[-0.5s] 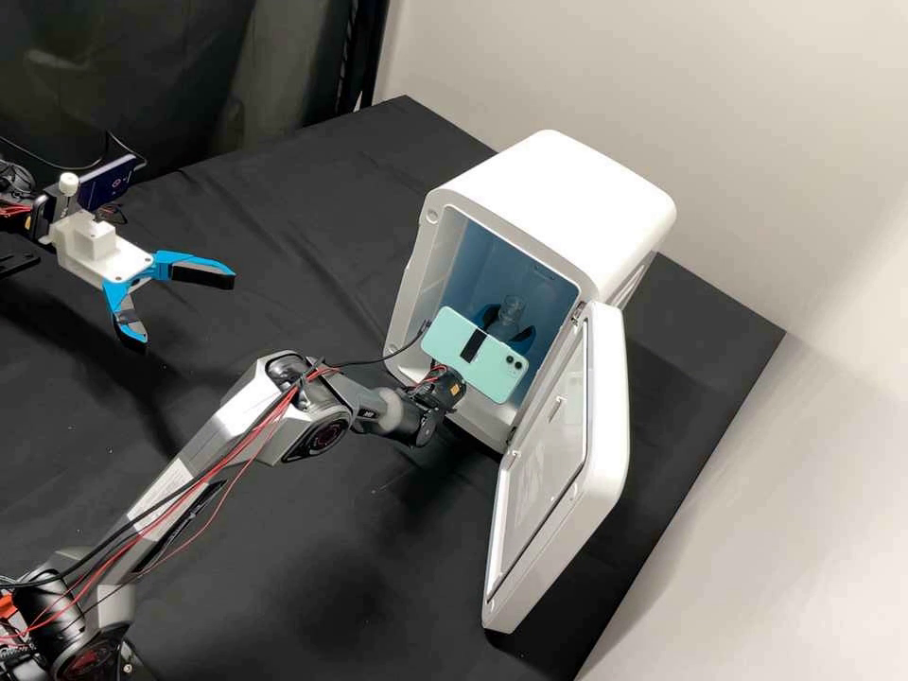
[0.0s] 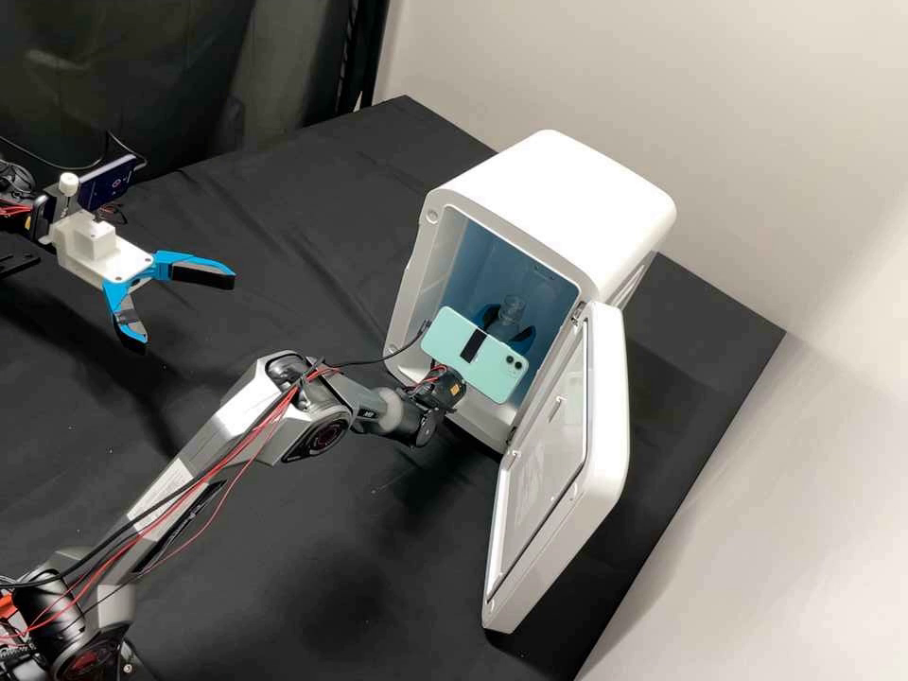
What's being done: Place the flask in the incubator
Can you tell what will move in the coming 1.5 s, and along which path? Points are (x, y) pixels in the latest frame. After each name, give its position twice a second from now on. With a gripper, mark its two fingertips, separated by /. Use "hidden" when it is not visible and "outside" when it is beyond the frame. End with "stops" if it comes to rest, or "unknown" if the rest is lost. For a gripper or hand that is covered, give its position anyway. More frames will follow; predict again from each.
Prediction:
right gripper: (498, 305)/(533, 328) (495, 304)/(535, 331) (481, 303)/(539, 339) (470, 302)/(545, 345)

